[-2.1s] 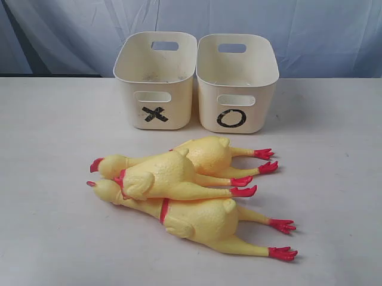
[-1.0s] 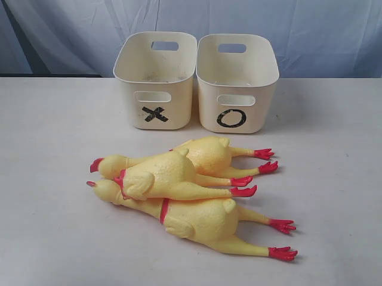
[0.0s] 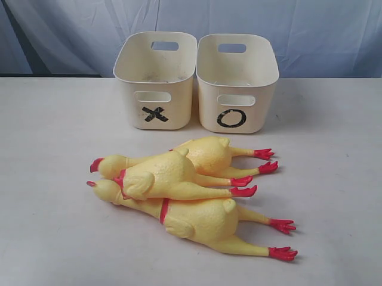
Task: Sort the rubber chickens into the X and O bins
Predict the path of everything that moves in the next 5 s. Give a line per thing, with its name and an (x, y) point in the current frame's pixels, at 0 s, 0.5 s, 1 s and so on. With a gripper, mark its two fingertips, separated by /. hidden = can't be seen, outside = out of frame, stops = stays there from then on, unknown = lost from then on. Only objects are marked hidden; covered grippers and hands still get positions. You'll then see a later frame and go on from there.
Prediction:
robot's left gripper: outside outside outside outside outside (9, 13)/(9, 13) outside outside (3, 87)/(5, 88) (95, 112)/(110, 136) (147, 118)/(159, 146)

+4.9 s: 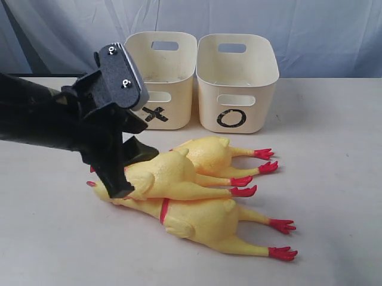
headless rubber chicken body: (174, 178) (174, 178) (174, 178) (174, 178) (174, 178) (174, 178) (174, 178) (171, 178) (170, 175) (177, 111) (157, 23)
robot's left gripper: (144, 130)/(155, 158) (146, 96)/(168, 129) (144, 137)/(162, 192) (135, 140)/(138, 201) (147, 150)/(149, 209) (151, 153)/(153, 210) (151, 153)/(154, 209) (151, 167)/(152, 197) (150, 170)/(151, 189) (151, 127)/(153, 145) (124, 0)/(141, 13)

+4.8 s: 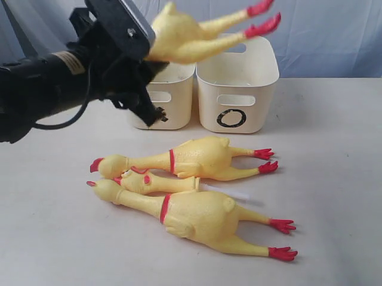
headless rubber chicken body: (185, 38) (115, 1) (126, 13) (137, 25) (149, 38) (151, 53) (154, 82) (154, 88) stops
robot's left gripper: (155, 47)/(167, 64) (112, 1)/(129, 7) (146, 23)/(160, 27) (142, 49)/(154, 51) (139, 53)/(155, 56) (136, 52)/(158, 56) (132, 49)/(161, 54) (131, 25)/(159, 33) (118, 29)/(146, 45) (97, 57)/(119, 76) (114, 111)/(125, 138)

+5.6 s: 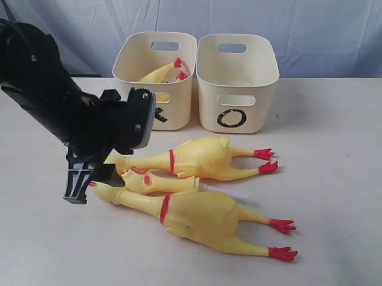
rubber chicken head with white tube: (168, 185) (168, 185) (168, 185) (168, 185) (168, 185) (167, 186) (168, 183) (169, 157) (164, 105) (154, 58) (136, 33)
robot's left gripper: (129, 151)/(120, 183) (161, 153)/(152, 182) (163, 161)/(156, 188) (171, 170)/(162, 197) (171, 176)/(162, 203) (169, 186)/(165, 199) (169, 183)/(165, 195) (173, 157)/(170, 170) (171, 110)/(173, 122) (152, 55)/(158, 67) (138, 21)/(148, 29)

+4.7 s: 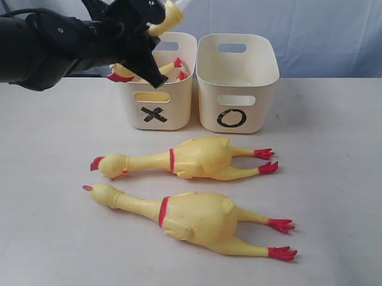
rubber chicken head with white tube: (149, 41) (128, 27) (138, 36) (148, 44) (147, 54) (150, 64) stops
robot's left gripper: (150, 30)/(158, 41) (133, 12)/(143, 18) (161, 13)/(170, 18) (153, 33)/(161, 37) (144, 47)/(154, 53) (135, 40)/(158, 51) (139, 26)/(156, 35) (131, 46)/(131, 46) (97, 41)/(97, 41) (46, 57)/(46, 57) outside

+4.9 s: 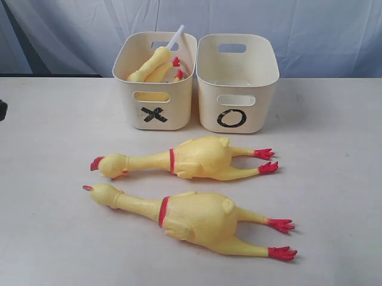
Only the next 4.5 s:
robot's left gripper: (1, 107)/(2, 107) outside outside stops
robot's right gripper: outside outside outside outside outside (291, 103)/(291, 103) (206, 165)/(206, 165) (148, 182)/(148, 180) (127, 209)/(144, 178) (133, 219)/(148, 188)

